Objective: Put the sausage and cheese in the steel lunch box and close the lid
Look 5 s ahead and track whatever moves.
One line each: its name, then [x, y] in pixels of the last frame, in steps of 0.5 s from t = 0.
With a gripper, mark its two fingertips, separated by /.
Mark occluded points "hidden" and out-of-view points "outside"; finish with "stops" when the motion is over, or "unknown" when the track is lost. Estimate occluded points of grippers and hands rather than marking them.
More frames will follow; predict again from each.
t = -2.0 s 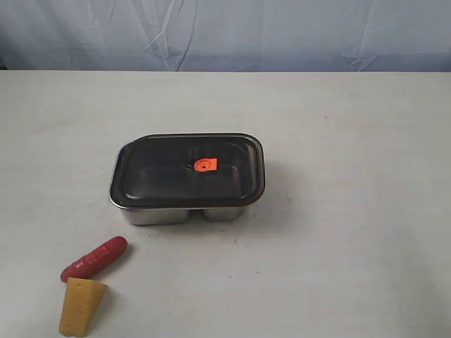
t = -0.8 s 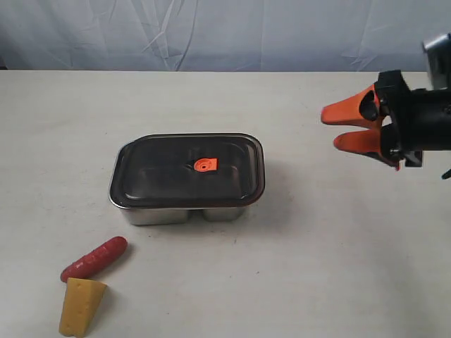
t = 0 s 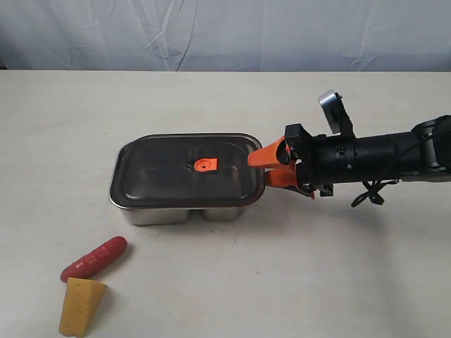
tinted lid with orange valve: [187, 170] [187, 170] [187, 170] [187, 170] [187, 170] [187, 170] [188, 169] [190, 164] [216, 151] [270, 137] [323, 123]
robot's right gripper: [249, 159]/[265, 177] [247, 160]/[263, 178] [244, 163]/[260, 180] [249, 170]/[261, 182] [242, 178]/[255, 189] [242, 177]/[253, 186] [246, 174]/[258, 183] [250, 169]/[260, 176] [255, 148]/[258, 150] [275, 80]/[279, 81] [362, 82]/[365, 76]

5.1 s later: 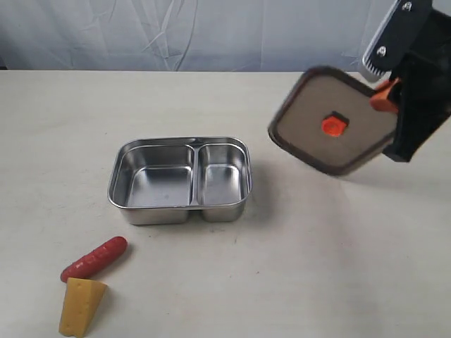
tinted lid with orange valve: [334, 120] [327, 177] [317, 206] [319, 209] stops
red sausage: [94, 259] [94, 259] [94, 259] [94, 259] [94, 259] [94, 260] [94, 261] [97, 258] [69, 189] [148, 183] [160, 197]
robot's right gripper: [374, 106]/[377, 100] [342, 207]/[342, 203] [311, 268]/[323, 231] [238, 248]/[247, 205] [104, 242]/[106, 199] [111, 263]/[101, 222] [109, 271]/[97, 233] [108, 266]/[100, 243] [84, 201]/[81, 177] [159, 173]/[163, 152] [154, 186]/[173, 161]

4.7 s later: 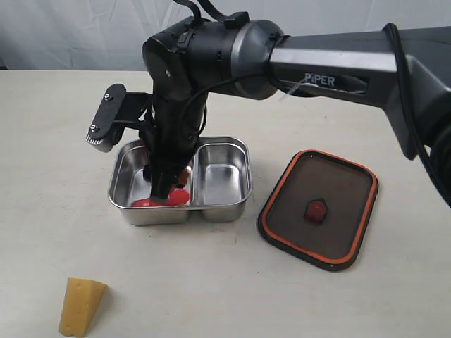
red sausage: [161, 199] [159, 195] [164, 189] hidden hidden hidden hidden hidden hidden [164, 184] [164, 184]
yellow cheese wedge: [82, 306] [82, 306] [82, 306] [82, 306] [116, 301] [125, 295] [125, 295] [125, 296] [121, 280] [137, 187] [184, 184]
robot's right gripper: [162, 190]/[170, 155] [120, 192]/[149, 175] [38, 266]/[83, 253] [46, 293]/[90, 286] [89, 289]/[129, 279] [103, 297]/[140, 277] [99, 301]/[134, 277] [110, 313]/[143, 287] [111, 310]/[140, 288] [121, 203]/[149, 183] [200, 142]/[227, 132]

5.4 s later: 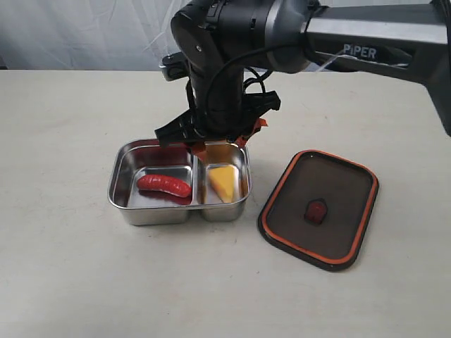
tinted lid with orange valve: [319, 209] [319, 209] [318, 212] [317, 216] [345, 154] [368, 92] [335, 97] [302, 101] [276, 106] [264, 105] [249, 104]
robot's left gripper: outside outside outside outside outside outside outside outside [104, 44]/[122, 34] [149, 63]/[185, 50] [192, 64]/[231, 53]
robot's right gripper: [201, 156]/[237, 143] [254, 127]/[292, 118] [324, 204]/[364, 205] [358, 244]/[363, 245] [391, 178]/[395, 178] [421, 125]/[426, 125] [389, 121]/[393, 120] [362, 118]/[366, 117] [334, 122]/[337, 121] [328, 121]/[331, 120] [309, 123]/[312, 121]

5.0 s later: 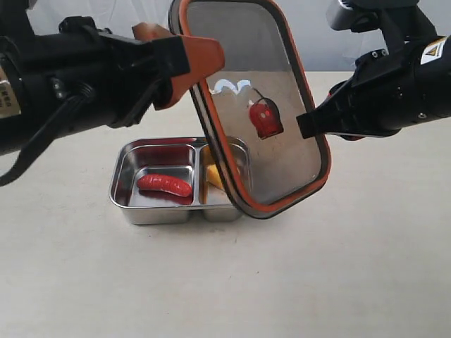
tinted lid with orange valve: [249, 104] [239, 98] [213, 93] [166, 102] [134, 133] [135, 163] [166, 170] [178, 172] [183, 173] [188, 174] [188, 174]
robot's left gripper: [192, 64]/[231, 53] [218, 78]/[229, 77] [193, 79]/[204, 83] [151, 47]/[161, 57] [158, 112]/[160, 123] [180, 137]/[181, 148] [195, 156]/[196, 169] [197, 163]/[203, 197] [186, 160]/[198, 208] [177, 169]/[191, 218] [176, 166]/[189, 215]
robot's right gripper: [309, 123]/[312, 121] [297, 126]/[299, 125] [309, 108]/[343, 95] [329, 98]/[366, 86] [337, 106]/[373, 92] [339, 112]/[376, 98] [341, 115]/[377, 100] [341, 115]/[378, 100] [341, 115]/[378, 100] [341, 115]/[378, 101] [322, 161]/[338, 158]

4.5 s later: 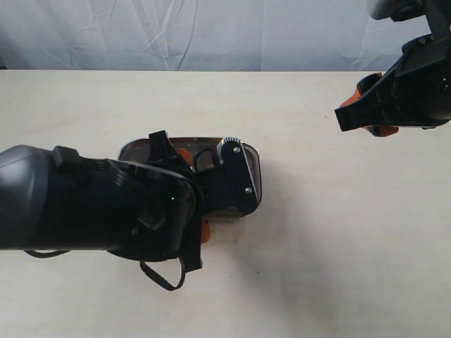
tinted lid with orange valve: [188, 174] [188, 174] [188, 174] [185, 174] [181, 173] stops
robot's left gripper: [177, 169]/[191, 218] [177, 166]/[189, 215] [177, 163]/[189, 213] [177, 163]/[189, 212] [163, 161]/[174, 208] [142, 173]/[160, 226] [132, 193]/[152, 247] [86, 185]/[116, 239] [60, 193]/[61, 193] [90, 229]/[91, 229] [121, 231]/[121, 231]
robot's right gripper: [341, 115]/[378, 100] [323, 154]/[344, 150] [288, 199]/[288, 199] [275, 210]/[275, 210] [260, 195]/[260, 195] [260, 194]/[260, 194] [261, 196]/[262, 196] [263, 197]/[263, 197] [268, 195]/[269, 195] [280, 167]/[281, 167] [282, 167]/[282, 167]

